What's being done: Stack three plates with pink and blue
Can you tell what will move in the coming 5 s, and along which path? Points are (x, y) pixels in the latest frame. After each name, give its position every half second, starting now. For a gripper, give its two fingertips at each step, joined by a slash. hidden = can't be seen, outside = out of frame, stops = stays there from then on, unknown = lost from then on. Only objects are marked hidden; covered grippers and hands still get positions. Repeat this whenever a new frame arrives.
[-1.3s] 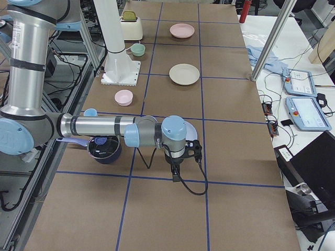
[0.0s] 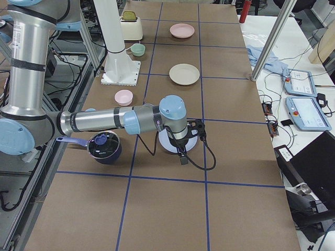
pink plate: (182, 31) (182, 31) (182, 31) (182, 31) (182, 31) (182, 31) (181, 31) (180, 32) (176, 33) (180, 41) (183, 49)
robot's left gripper: outside outside outside/(197, 5) (191, 13)/(186, 17) (187, 20)/(183, 23) (186, 24)/(182, 28) (185, 27)/(183, 29) (185, 28)/(185, 29) (183, 28)/(183, 28) (189, 25)/(189, 25) (194, 34)/(193, 34)
robot's right gripper: (180, 145)/(184, 162) (184, 146)/(189, 163) (185, 143)/(191, 160) (184, 143)/(190, 160) stops

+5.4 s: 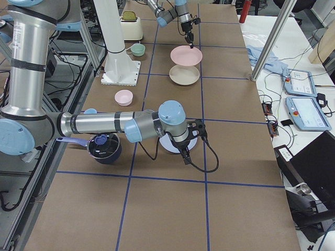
pink plate: (186, 55) (186, 63) (185, 70) (184, 74) stops
light blue plate: (178, 136) (178, 136) (178, 136) (178, 136) (178, 136) (178, 136) (178, 136) (178, 134) (177, 129) (181, 112) (185, 91)
robot's left gripper: (193, 49)/(192, 49) (192, 60)/(192, 60) (189, 63)/(189, 63) (191, 61)/(189, 63) (195, 43)/(190, 47) (203, 21)/(197, 26) (205, 11)/(198, 16) stops
robot's right gripper: (183, 144)/(188, 161) (183, 144)/(188, 161) (183, 144)/(188, 161) (183, 143)/(188, 160) (183, 134)/(186, 150) (175, 133)/(175, 148) (174, 141)/(174, 154) (176, 150)/(176, 156) (177, 146)/(177, 147) (189, 116)/(189, 116) (195, 91)/(195, 91)

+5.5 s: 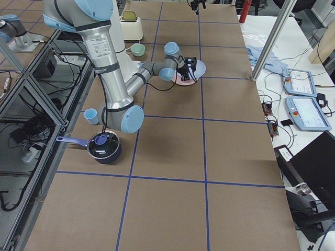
light blue plate: (191, 69) (187, 70) (186, 71) stops
robot's left gripper: (205, 11)/(198, 16) (205, 11)/(198, 16) (205, 11)/(198, 16) (201, 12)/(195, 18) (201, 3)/(197, 9) outside outside outside stops
robot's right gripper: (188, 79)/(188, 80) (185, 78)/(185, 79) (187, 74)/(186, 82) (197, 75)/(197, 85) (208, 92)/(212, 103) (194, 130)/(199, 144) (172, 156)/(175, 174) (169, 160)/(171, 178) stops

